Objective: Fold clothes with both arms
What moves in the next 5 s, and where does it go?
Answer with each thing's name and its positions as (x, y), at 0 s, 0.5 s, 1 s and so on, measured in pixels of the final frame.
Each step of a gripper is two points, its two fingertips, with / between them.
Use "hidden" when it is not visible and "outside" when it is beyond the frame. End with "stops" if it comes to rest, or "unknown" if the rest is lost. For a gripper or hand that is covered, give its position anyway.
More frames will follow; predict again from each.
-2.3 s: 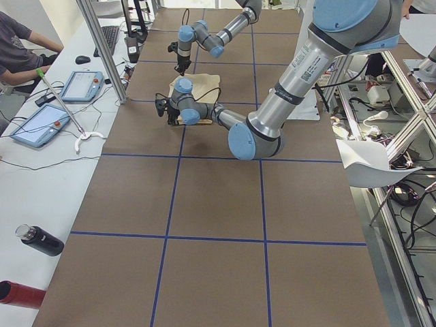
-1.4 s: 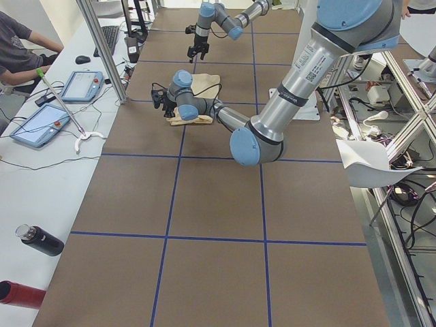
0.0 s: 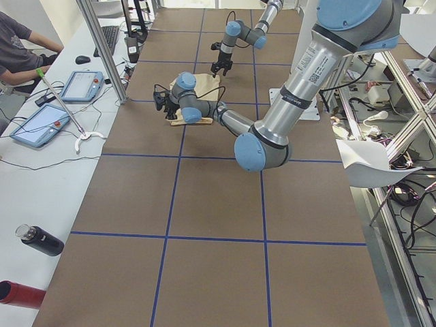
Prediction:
pale yellow shirt: (195, 99) (195, 99) (196, 98) (206, 94) (226, 87) (229, 87) stops
robot's left gripper: (167, 118)/(166, 112) (167, 118)/(165, 113) (167, 118)/(166, 113) (171, 108)/(169, 102) (187, 99)/(186, 91) (207, 100)/(205, 86) (225, 108)/(222, 94) (233, 111)/(231, 100) (234, 114)/(232, 106) (233, 116)/(231, 109) (233, 116)/(231, 110)
robot's right gripper: (214, 78)/(224, 76) (216, 78)/(221, 77) (220, 75)/(220, 75) (237, 72)/(237, 72) (264, 71)/(264, 71) (261, 67)/(267, 63) (231, 54)/(242, 51) (217, 53)/(228, 51) stops

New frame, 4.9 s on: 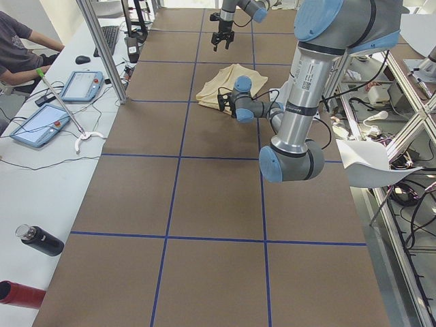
pale yellow shirt: (230, 88) (228, 89) (222, 93) (207, 102) stops
robot's left gripper: (233, 116)/(231, 110) (227, 112)/(227, 111) (198, 110)/(198, 110) (170, 113)/(170, 111) (170, 111)/(170, 102) (174, 111)/(175, 101) stops
robot's right gripper: (215, 52)/(226, 50) (215, 52)/(226, 50) (215, 52)/(226, 50) (215, 58)/(226, 56) (220, 71)/(231, 68) (231, 82)/(242, 80) (233, 86)/(244, 85) (233, 88)/(244, 86) (234, 88)/(242, 87) (234, 89)/(241, 88) (237, 89)/(238, 89)

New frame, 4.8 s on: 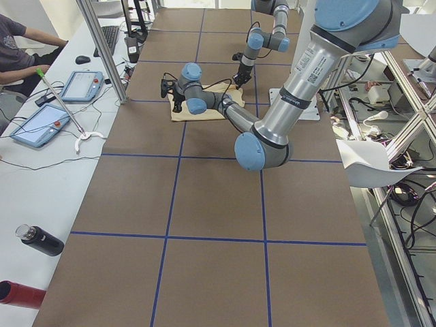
robot's left gripper: (174, 111)/(174, 101) (179, 110)/(179, 100) (211, 107)/(208, 96) (241, 110)/(236, 102) (243, 115)/(238, 107) (248, 117)/(243, 110) (247, 116)/(245, 113) (246, 113)/(246, 113) (253, 94)/(253, 94) (237, 88)/(236, 88) (210, 95)/(210, 95)
robot's right gripper: (238, 89)/(238, 89) (238, 88)/(238, 87) (243, 86)/(244, 86) (244, 86)/(245, 86) (244, 86)/(245, 86) (244, 86)/(245, 86) (244, 86)/(245, 85) (244, 85)/(244, 85) (249, 78)/(250, 78) (228, 70)/(229, 70) (205, 76)/(206, 76)

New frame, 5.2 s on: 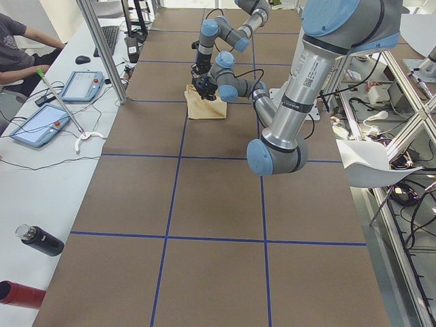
pale yellow shirt: (206, 102) (201, 102) (197, 102) stops
robot's left gripper: (203, 99)/(202, 98) (190, 105)/(190, 105) (183, 113)/(183, 112) (176, 113)/(176, 112) (169, 111)/(168, 109) (175, 123)/(175, 120) (170, 159)/(172, 155) (160, 196)/(164, 191) (160, 214)/(173, 193) (165, 213)/(178, 191) (172, 224)/(184, 201)
robot's right gripper: (200, 80)/(200, 80) (192, 84)/(193, 83) (186, 86)/(187, 86) (174, 81)/(183, 79) (168, 67)/(180, 64) (175, 44)/(184, 39) (186, 18)/(191, 13) (201, 8)/(202, 3) (206, 8)/(206, 2) (206, 8)/(206, 2) (208, 4)/outside

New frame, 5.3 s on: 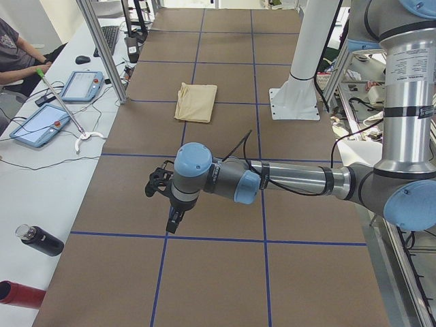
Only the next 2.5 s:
robot's left gripper: (173, 228)/(184, 205) (168, 224)/(179, 201) (167, 220)/(178, 197) (169, 217)/(180, 194) stops

